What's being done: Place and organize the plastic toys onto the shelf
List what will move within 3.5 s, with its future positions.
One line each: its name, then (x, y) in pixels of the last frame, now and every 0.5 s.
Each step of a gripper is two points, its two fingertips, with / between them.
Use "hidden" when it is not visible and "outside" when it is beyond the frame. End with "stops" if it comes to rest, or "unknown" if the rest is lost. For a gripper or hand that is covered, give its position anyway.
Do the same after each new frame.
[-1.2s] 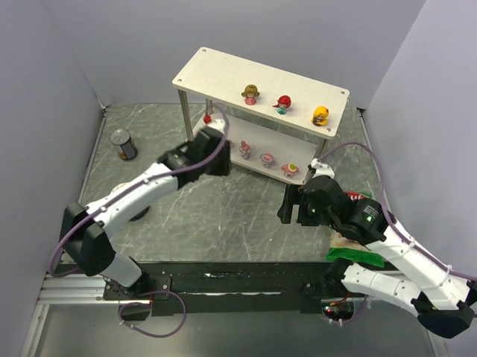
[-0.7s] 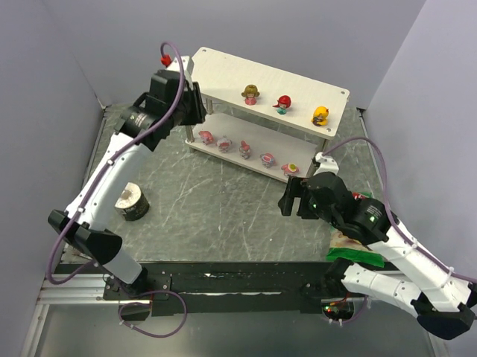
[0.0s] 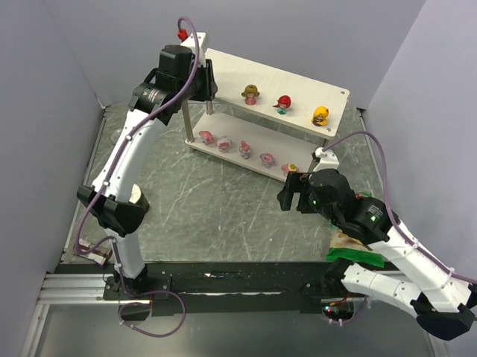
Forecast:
robot's left gripper: (208, 88)/(217, 89) (210, 85)/(219, 86) (212, 82)/(220, 84) (213, 79)/(222, 81) (209, 80)/(227, 84) (205, 79)/(231, 84) (192, 73)/(220, 79) (151, 134)/(181, 137)
robot's right gripper: (279, 195)/(305, 195) (277, 195)/(303, 196) (277, 196)/(303, 196) (277, 196)/(303, 197) (278, 196)/(303, 197) (278, 195)/(304, 196) (281, 196)/(307, 197) (302, 188)/(329, 191)

